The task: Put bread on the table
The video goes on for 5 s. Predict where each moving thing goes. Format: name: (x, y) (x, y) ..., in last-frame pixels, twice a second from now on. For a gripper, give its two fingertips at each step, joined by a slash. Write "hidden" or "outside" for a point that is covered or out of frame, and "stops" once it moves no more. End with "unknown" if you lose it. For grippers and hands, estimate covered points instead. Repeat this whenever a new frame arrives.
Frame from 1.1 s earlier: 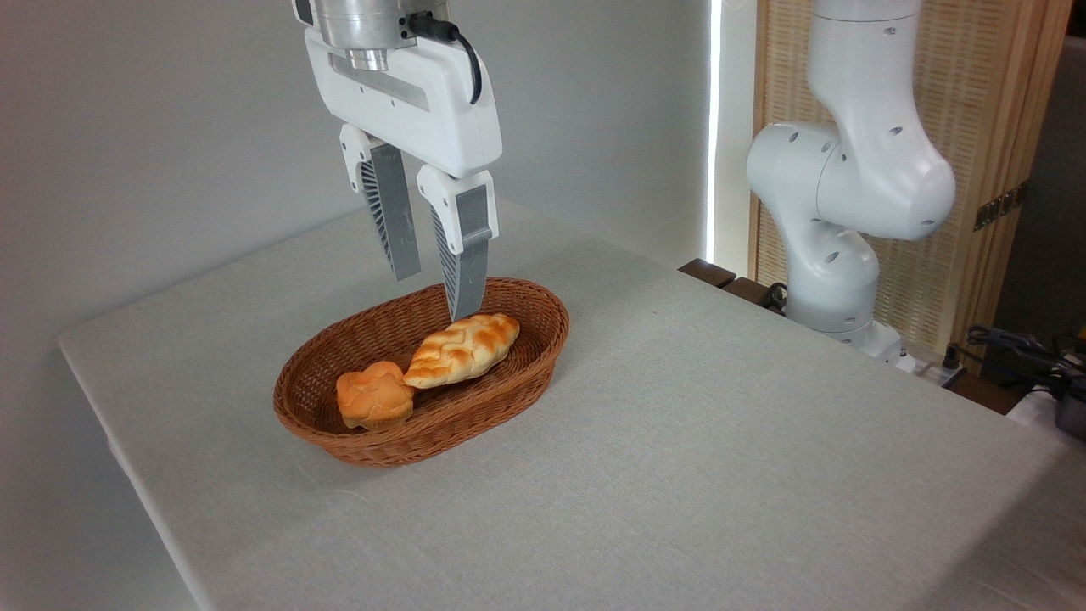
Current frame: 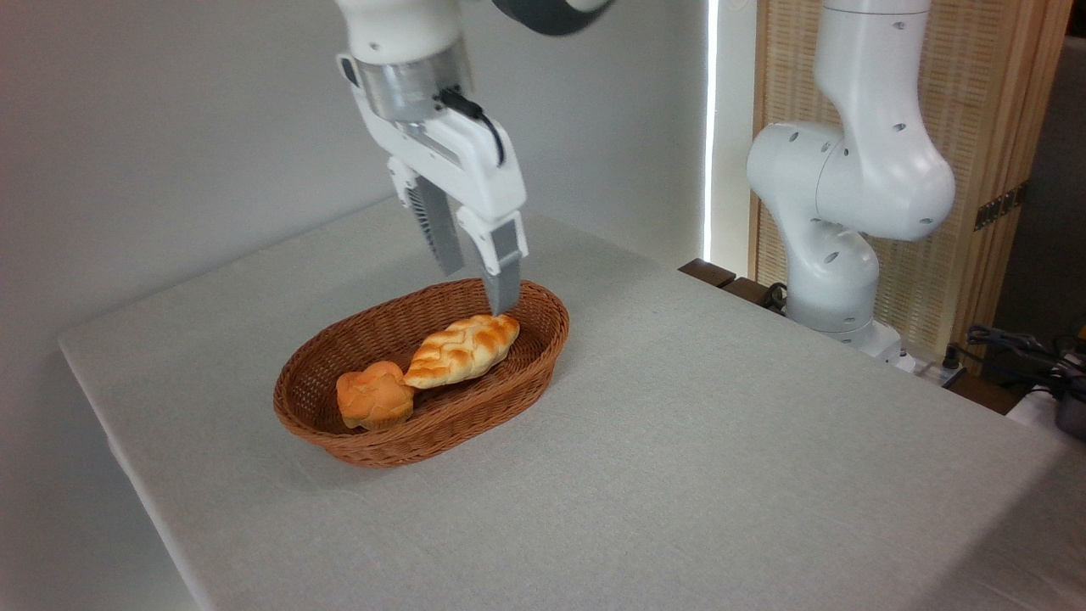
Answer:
braided bread loaf: (462, 350) (462, 350) (462, 351) (460, 355) (458, 355) (444, 332) (467, 360) (501, 460) (503, 503) stops
robot gripper: (451, 272)/(504, 311) (450, 309)/(492, 343) (448, 333)/(487, 365) (445, 339)/(480, 372) (450, 346)/(475, 367) (437, 318)/(463, 339) (457, 335)/(487, 362) (490, 433)/(520, 464) (479, 445)/(515, 477) (453, 394)/(506, 429) (419, 300)/(482, 336)

